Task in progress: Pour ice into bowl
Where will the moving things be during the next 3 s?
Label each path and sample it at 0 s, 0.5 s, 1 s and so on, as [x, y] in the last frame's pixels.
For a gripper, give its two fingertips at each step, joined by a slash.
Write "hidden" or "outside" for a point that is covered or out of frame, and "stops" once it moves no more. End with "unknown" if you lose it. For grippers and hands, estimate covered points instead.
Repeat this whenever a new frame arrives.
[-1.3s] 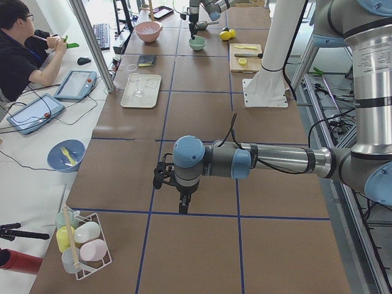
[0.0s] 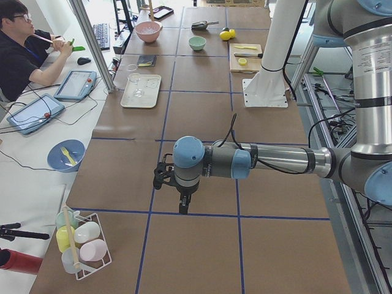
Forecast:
robot's left gripper: [185, 209]/[189, 187] [185, 210]/[189, 188] [188, 213]/[191, 191] [191, 215]/[194, 193] stops

